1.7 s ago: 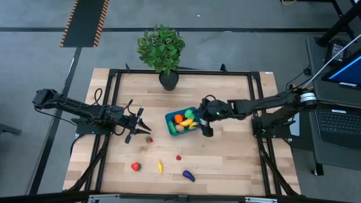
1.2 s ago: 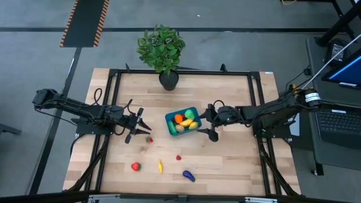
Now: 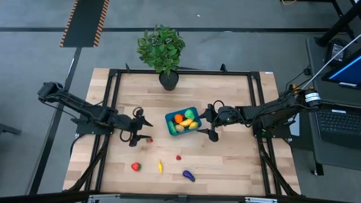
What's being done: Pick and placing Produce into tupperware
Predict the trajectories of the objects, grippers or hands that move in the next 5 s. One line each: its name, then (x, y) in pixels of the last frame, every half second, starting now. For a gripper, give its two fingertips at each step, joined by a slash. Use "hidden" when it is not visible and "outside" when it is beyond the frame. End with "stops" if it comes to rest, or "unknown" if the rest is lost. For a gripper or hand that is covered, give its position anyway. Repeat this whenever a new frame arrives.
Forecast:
small strawberry: (149, 139) (149, 139) (149, 139) (149, 139) hidden hidden hidden hidden hidden (155, 129) (155, 126)
robot's left gripper: (153, 127)/(151, 137) (154, 130)/(153, 140) (154, 130)/(153, 140) (153, 132)/(152, 142) (150, 135)/(150, 145) (150, 136)/(150, 145) (150, 138)/(150, 142) (151, 136)/(151, 140) (158, 128)/(158, 132) (157, 127)/(157, 132) (159, 124)/(158, 129)
robot's right gripper: (197, 131)/(196, 119) (197, 131)/(197, 119) (197, 131)/(197, 119) (197, 131)/(197, 119) (197, 131)/(197, 119) (197, 131)/(197, 120) (197, 131)/(197, 120) (197, 131)/(197, 119) (197, 131)/(197, 119) (197, 130)/(197, 119) (209, 127)/(208, 114)

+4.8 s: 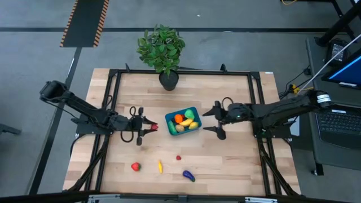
small strawberry: (154, 127) (156, 123) (157, 119) (160, 118) hidden hidden hidden hidden hidden hidden hidden
robot's left gripper: (158, 125)/(158, 129) (160, 121)/(160, 126) (161, 117)/(161, 121) (163, 116)/(163, 120) (170, 117)/(170, 121) (172, 120)/(171, 125) (170, 117)/(169, 121) (171, 115)/(169, 120) (171, 113)/(169, 119) (169, 116)/(166, 123) (167, 122)/(165, 129)
robot's right gripper: (203, 129)/(202, 116) (214, 127)/(213, 115) stops

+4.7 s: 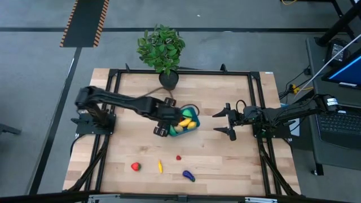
robot's left gripper: (172, 115)/(170, 122) (165, 127)/(163, 135) (156, 137)/(154, 145) (156, 137)/(154, 145) (157, 133)/(154, 145) (155, 131)/(152, 145) (144, 141)/(142, 155) (138, 156)/(138, 171) (131, 158)/(133, 172) (132, 161)/(134, 175) (134, 160)/(137, 174)

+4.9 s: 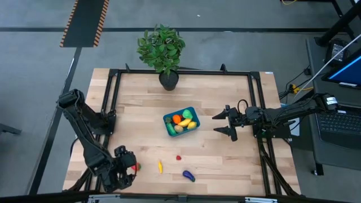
large strawberry: (136, 167) hidden hidden hidden hidden hidden hidden hidden hidden (144, 148) (143, 142)
robot's left gripper: (133, 161)/(136, 175) (136, 160)/(138, 173) (135, 161)/(137, 174) (136, 160)/(137, 172) (136, 160)/(138, 172) (137, 162)/(138, 172) (136, 163)/(137, 171) (136, 163)/(137, 170) (146, 156)/(146, 163) (148, 144)/(148, 152) (147, 138)/(146, 146)

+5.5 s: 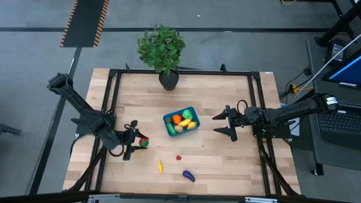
large strawberry: (144, 143) (146, 144) (149, 138) (153, 126) (158, 120) (167, 119) (173, 117) (173, 119) hidden hidden hidden
robot's left gripper: (149, 140)/(147, 147) (151, 142)/(148, 149) (154, 136)/(152, 143) (158, 123)/(157, 130) (161, 117)/(162, 124) (172, 116)/(172, 124) (177, 113)/(179, 120) (175, 116)/(176, 123) (174, 117)/(175, 124) (175, 119)/(175, 126) (175, 118)/(175, 128)

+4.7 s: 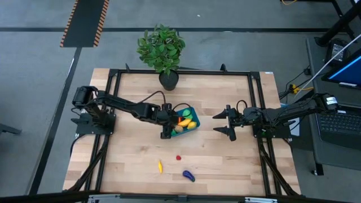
robot's left gripper: (175, 119)/(175, 127) (176, 118)/(176, 129) (174, 123)/(174, 134) (162, 124)/(163, 136) (154, 129)/(154, 140) (152, 132)/(152, 144) (150, 139)/(148, 150) (147, 143)/(145, 155) stops
robot's right gripper: (213, 129)/(213, 118) (213, 129)/(213, 118) (213, 128)/(212, 117) (207, 141)/(206, 129) (200, 162)/(200, 150) (192, 177)/(193, 164) (189, 183)/(192, 171) (188, 182)/(192, 171) (186, 182)/(191, 171) (185, 179)/(189, 168) (186, 178)/(190, 168)

